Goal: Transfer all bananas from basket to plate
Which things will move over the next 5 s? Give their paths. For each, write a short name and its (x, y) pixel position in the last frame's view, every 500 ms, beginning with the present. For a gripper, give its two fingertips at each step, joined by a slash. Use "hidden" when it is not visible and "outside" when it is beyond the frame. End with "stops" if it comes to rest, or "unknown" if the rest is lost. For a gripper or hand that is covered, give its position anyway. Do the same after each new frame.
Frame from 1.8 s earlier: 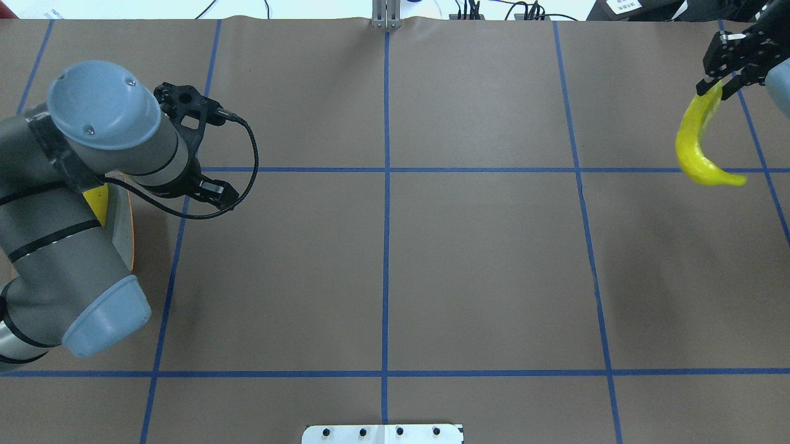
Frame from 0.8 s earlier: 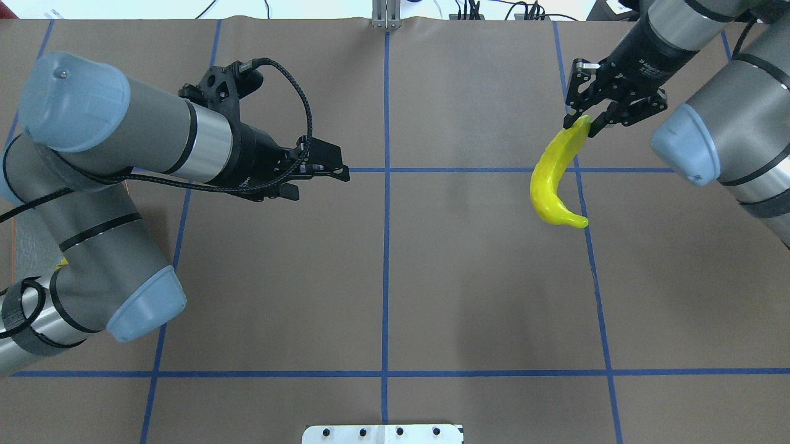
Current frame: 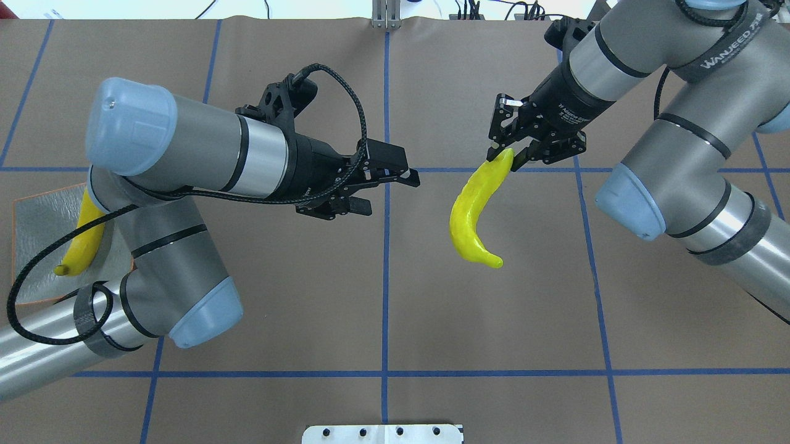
curved yellow banana: (469, 213) (441, 222) (438, 223) (438, 223) (438, 223) (438, 223) (437, 226) (436, 224) (431, 222) (366, 214) (276, 206)
robot's left gripper: (372, 206)/(415, 180) (393, 211)/(438, 186) (402, 224)/(448, 201) (409, 243)/(455, 221) (412, 250)/(458, 229) (414, 252)/(457, 233) (428, 250)/(450, 240) (429, 249)/(448, 239) (424, 249)/(443, 238) (372, 243)/(389, 232) (257, 225)/(271, 212)
robot's right gripper: (491, 156)/(511, 165) (464, 165)/(484, 173) (460, 165)/(481, 174) (460, 165)/(480, 174) (459, 165)/(480, 174) (459, 165)/(479, 174) (456, 169)/(477, 178) (447, 169)/(482, 183) (444, 155)/(494, 176) (485, 110)/(533, 137) (522, 85)/(568, 114)

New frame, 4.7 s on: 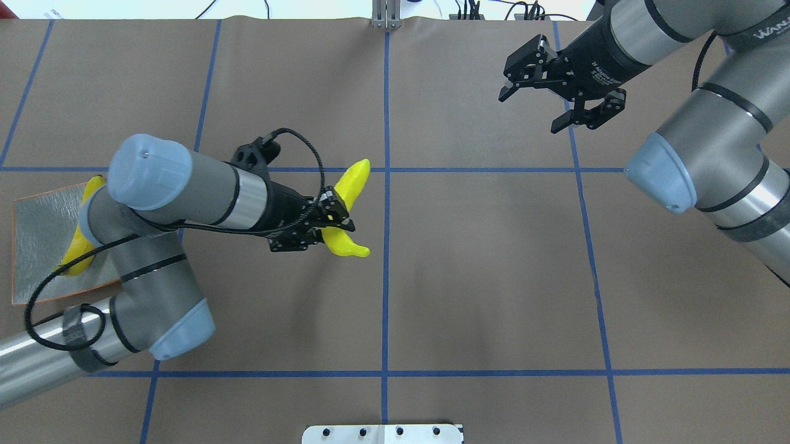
curved yellow banana: (342, 211) (247, 205) (152, 198) (58, 192) (40, 198) (36, 209) (50, 228) (57, 237) stops
robot's left gripper: (339, 238)/(355, 226) (222, 219)/(236, 206) (117, 212)/(132, 199) (51, 220)/(67, 208) (42, 223)/(58, 211) (30, 238)/(45, 226) (11, 251)/(43, 226) (15, 203)/(45, 175) (33, 146)/(66, 117) (62, 114)/(99, 86) (97, 119)/(135, 94)
robot's right gripper: (501, 100)/(548, 128) (524, 83)/(571, 112) (538, 89)/(584, 114) (553, 99)/(600, 120) (556, 99)/(603, 120) (561, 96)/(608, 117) (574, 93)/(621, 113) (625, 97)/(673, 111) (726, 123)/(777, 126) outside outside

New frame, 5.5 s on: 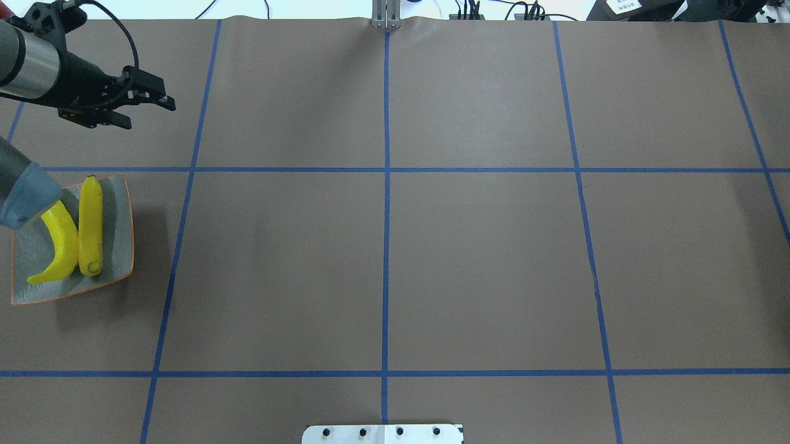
robot's left gripper: (132, 123)/(173, 107) (125, 110)/(178, 110) (140, 123)/(193, 125) (143, 124)/(195, 127) (144, 125)/(196, 128) (144, 125)/(196, 127) (144, 125)/(197, 127) (163, 132)/(214, 132) (243, 167)/(287, 153) (289, 179)/(325, 151) (315, 171)/(347, 130)
robot's right gripper: outside outside outside outside outside outside outside outside (751, 59)/(774, 62) (635, 76)/(655, 84) (520, 99)/(539, 110)

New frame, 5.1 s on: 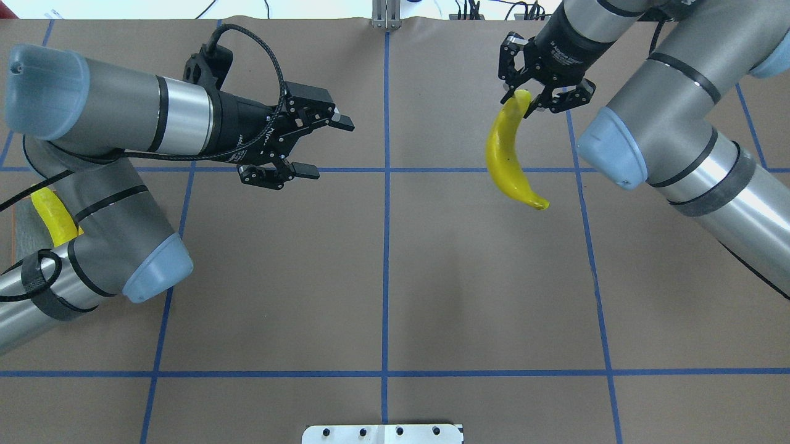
thick yellow banana: (506, 153) (451, 173) (422, 188) (415, 193) (411, 197) (411, 198) (412, 201) (412, 205) (392, 204) (361, 202) (275, 197)
robot's left gripper: (319, 169)/(351, 126) (341, 175)/(370, 129) (359, 186)/(389, 142) (375, 197)/(406, 155) (385, 217)/(418, 177) (393, 220)/(423, 185) (402, 217)/(427, 187) (409, 213)/(424, 195) (405, 213)/(420, 196) (371, 210)/(385, 194) (275, 199)/(285, 181)
robot's right gripper: (507, 101)/(525, 113) (456, 115)/(473, 129) (428, 130)/(446, 144) (416, 139)/(434, 152) (415, 139)/(433, 153) (414, 141)/(432, 155) (413, 143)/(431, 156) (414, 144)/(432, 158) (400, 132)/(445, 165) (421, 119)/(466, 154) (452, 108)/(495, 142)

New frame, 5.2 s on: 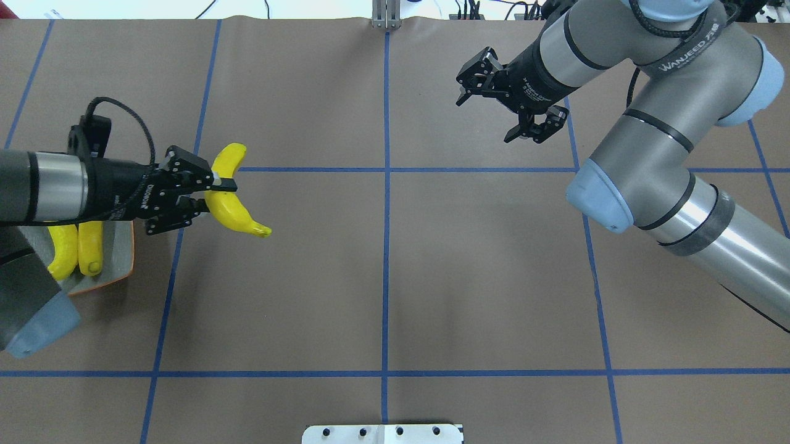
thick yellow banana: (227, 195) (128, 212) (92, 223) (77, 221) (62, 212) (57, 207) (63, 204) (68, 202) stops
robot's left gripper: (226, 204)/(235, 186) (126, 223)/(132, 205) (89, 238)/(94, 222) (82, 235)/(86, 219) (62, 222)/(65, 205) (56, 222)/(59, 205) (51, 228)/(54, 209) (38, 247)/(44, 211) (41, 201)/(48, 160) (48, 129)/(65, 87) (77, 93)/(107, 63)
robot's right gripper: (461, 103)/(505, 136) (472, 101)/(515, 133) (477, 106)/(520, 137) (476, 107)/(519, 138) (477, 108)/(520, 138) (477, 109)/(520, 140) (476, 110)/(519, 141) (476, 110)/(520, 140) (492, 105)/(537, 134) (568, 99)/(614, 118) (701, 109)/(753, 112)

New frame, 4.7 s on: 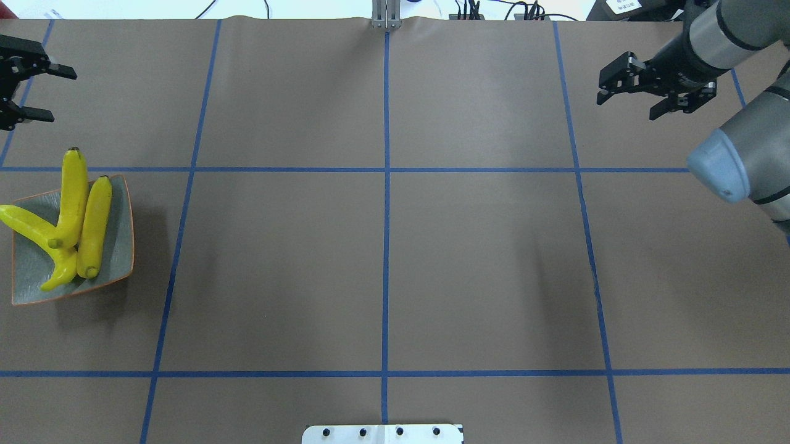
robot's left gripper: (56, 115)/(77, 76) (88, 89)/(121, 61) (113, 98)/(148, 73) (131, 109)/(166, 87) (142, 115)/(178, 94) (144, 117)/(180, 96) (148, 121)/(184, 102) (150, 123)/(186, 104) (152, 126)/(188, 107) (154, 129)/(190, 110) (157, 131)/(193, 112)
robot's right gripper: (602, 101)/(650, 115) (749, 113)/outside outside outside outside outside outside outside outside outside outside

